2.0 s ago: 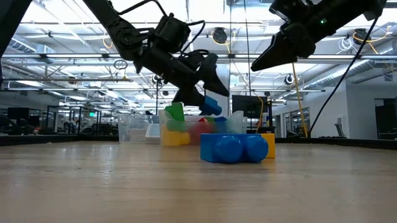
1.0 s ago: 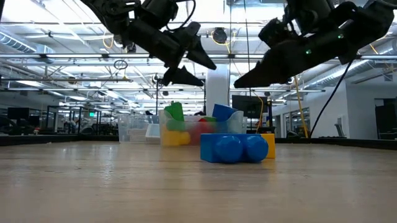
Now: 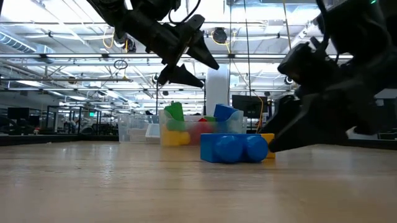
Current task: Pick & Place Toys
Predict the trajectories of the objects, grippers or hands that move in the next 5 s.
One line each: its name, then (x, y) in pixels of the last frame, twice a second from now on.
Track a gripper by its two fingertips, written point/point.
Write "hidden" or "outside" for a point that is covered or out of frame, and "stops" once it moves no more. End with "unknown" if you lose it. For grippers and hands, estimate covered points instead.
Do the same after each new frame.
yellow toy block: (263, 146) (262, 146) (249, 117) (234, 86) (220, 55) (217, 51) (207, 62) (196, 79) (196, 93) (195, 108) (195, 118)
robot's left gripper: (204, 85)/(218, 68) (204, 85)/(218, 68) (209, 78)/(223, 59) (218, 64)/(230, 42) (222, 58)/(233, 32) (228, 57)/(233, 45) (221, 54)/(225, 44) (199, 91)/(206, 86) (192, 111)/(207, 104) (197, 69)/(209, 52) (194, 53)/(208, 35)
robot's right gripper: (272, 142)/(260, 137) (263, 146)/(258, 142) (248, 101)/(247, 98) (233, 70)/(234, 67) (225, 60)/(226, 57) (225, 55)/(226, 51) (227, 59)/(231, 55) (246, 48)/(249, 46) (247, 48)/(251, 48) (241, 37)/(243, 44) (249, 88)/(232, 102)

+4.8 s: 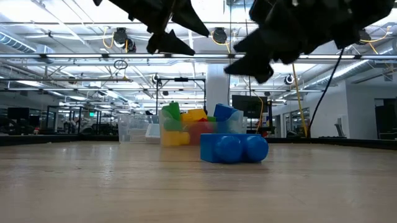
blue two-stud toy block: (234, 148) (226, 147) (228, 146) (240, 145) (241, 146) (251, 131) (244, 61) (227, 43) (220, 57) (206, 82) (201, 108)
robot's left gripper: (195, 53)/(208, 34) (195, 53)/(208, 34) (194, 53)/(207, 33) (196, 50)/(210, 29) (195, 51)/(209, 30) (197, 54)/(211, 33) (224, 69)/(240, 43) (231, 59)/(242, 32) (231, 56)/(234, 45) (214, 89)/(219, 82) (205, 113)/(214, 103)
robot's right gripper: (240, 51)/(231, 69) (234, 124)/(218, 129) (234, 114)/(219, 107) (233, 148)/(224, 141) (239, 152)/(230, 146) (241, 132)/(231, 128) (238, 66)/(237, 57) (219, 48)/(220, 37) (225, 57)/(230, 45) (255, 60)/(259, 52) (260, 64)/(265, 57)

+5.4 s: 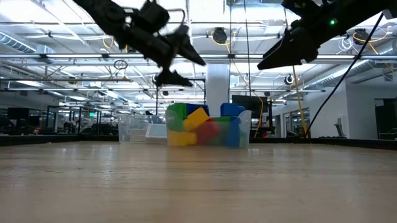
robot's left gripper: (194, 86)/(205, 66) (151, 34)/(153, 13) (117, 56)/(115, 38) (109, 72)/(107, 57) (105, 74)/(106, 61) (103, 81)/(104, 68) stops
robot's right gripper: (261, 64)/(265, 56) (275, 30)/(276, 26) (292, 31)/(285, 46) (311, 44)/(303, 61) (321, 50)/(311, 66) (319, 51)/(306, 67) (326, 54)/(307, 68) stops

